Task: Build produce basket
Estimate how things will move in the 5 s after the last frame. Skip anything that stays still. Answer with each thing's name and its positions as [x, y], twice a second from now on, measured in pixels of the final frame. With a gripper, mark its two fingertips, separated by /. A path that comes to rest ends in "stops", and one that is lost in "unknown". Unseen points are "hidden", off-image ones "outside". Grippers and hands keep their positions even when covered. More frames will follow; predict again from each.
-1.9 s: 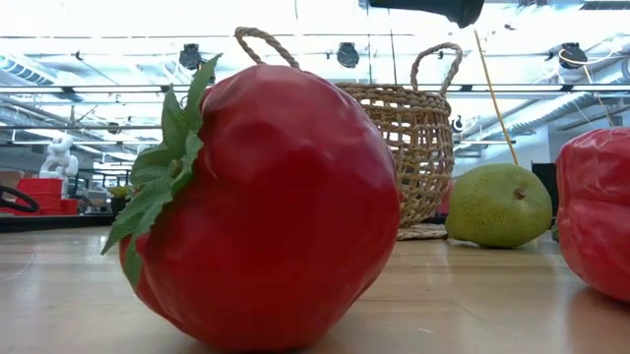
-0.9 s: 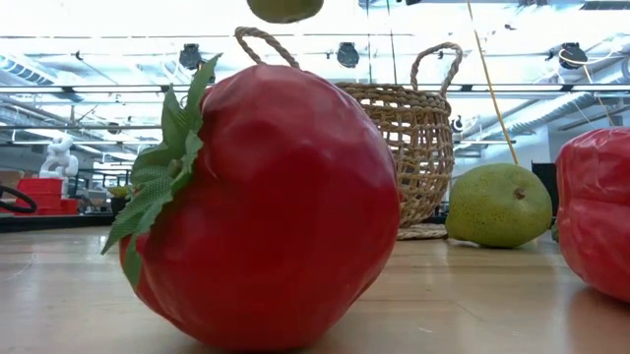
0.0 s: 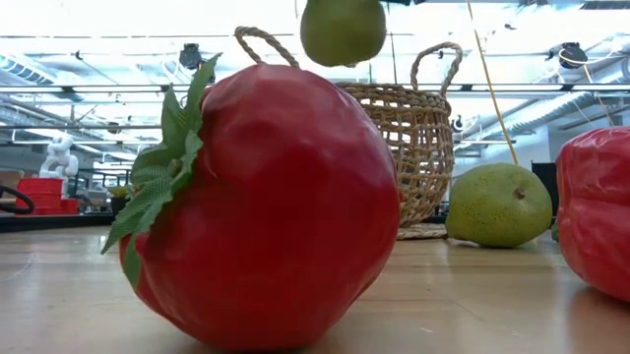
green pear: [343, 28] [351, 24] [350, 25] [350, 26] [350, 26] [350, 26] [345, 73] [339, 125] [337, 148] hidden hidden
robot's right gripper: outside outside/[334, 3] outside outside outside outside/[347, 2] [333, 51]/[347, 55] [336, 86]/[351, 88] [335, 103]/[350, 104] [342, 120]/[357, 121] [343, 123]/[361, 124]

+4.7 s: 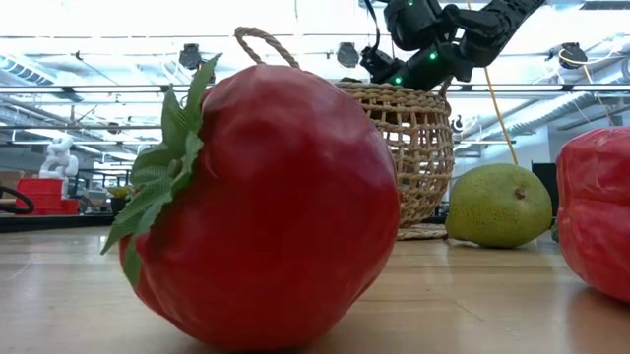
robot's left gripper: outside outside outside outside [266, 6]/outside [291, 5]/outside outside outside outside outside outside
robot's right gripper: [344, 123]/[359, 124] [340, 116]/[359, 118] [334, 26]/[350, 38] outside outside/[405, 9] outside/[413, 5] outside/[397, 3] outside outside outside outside

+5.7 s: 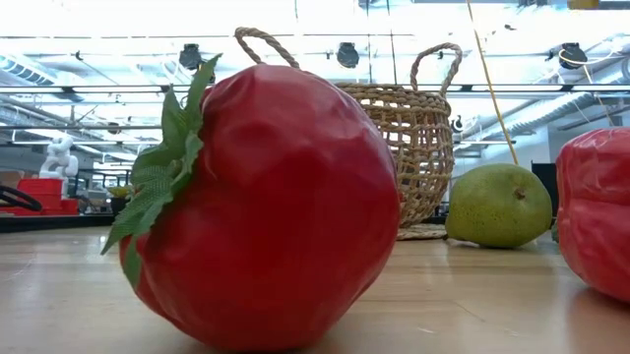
robot's right gripper: outside outside outside [494, 3]/[514, 80] outside outside outside outside outside outside outside

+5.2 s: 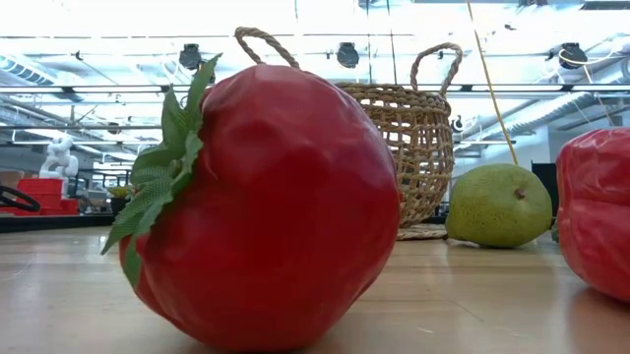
red apple: hidden hidden hidden hidden hidden hidden hidden hidden [339, 30] [339, 68] [340, 96]
robot's right gripper: outside outside outside outside outside outside outside outside [319, 0]/[352, 24] [323, 70]/[356, 86] [324, 115]/[358, 123]

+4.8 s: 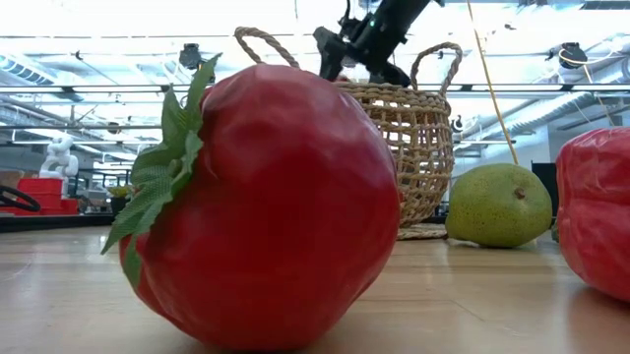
red apple: [340, 96] hidden hidden hidden hidden hidden [338, 84] hidden hidden hidden hidden
wicker basket: [356, 148] [356, 148] [356, 148] [356, 148] [356, 148] [359, 149] [362, 150] [360, 149] [343, 132] [323, 125] [323, 133]
robot's left gripper: outside outside outside outside outside [305, 45]/[306, 45] [334, 62]/[334, 62] [324, 59]/[324, 59] [315, 14]/[315, 14] [300, 3]/[299, 2] outside
robot's right gripper: [322, 94]/[356, 106] [321, 127]/[355, 133] [321, 125]/[351, 129] [328, 120]/[350, 119] [341, 124]/[346, 112] [340, 105]/[346, 95] [336, 96]/[341, 86] [333, 86]/[339, 77] [344, 66]/[352, 63] [360, 42]/[366, 48] [362, 81]/[360, 84]

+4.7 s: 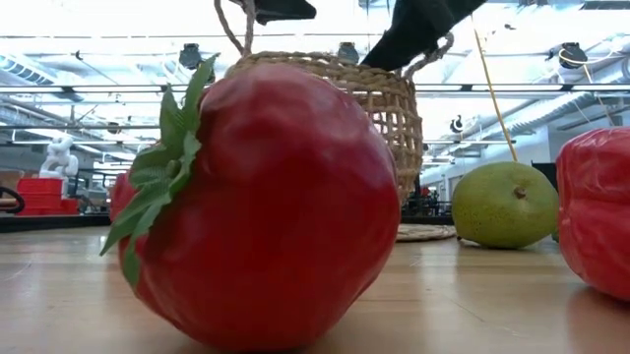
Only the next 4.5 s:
robot's left gripper: [314, 14]/[314, 13] outside [246, 0]/outside [189, 21]/[184, 15] outside outside [219, 117]/[219, 117] [236, 145]/[236, 145] [207, 77]/[206, 77] [161, 63]/[157, 60]
robot's right gripper: [362, 69]/[361, 75] [361, 82]/[365, 79] [371, 48]/[381, 46] outside outside outside outside outside outside outside

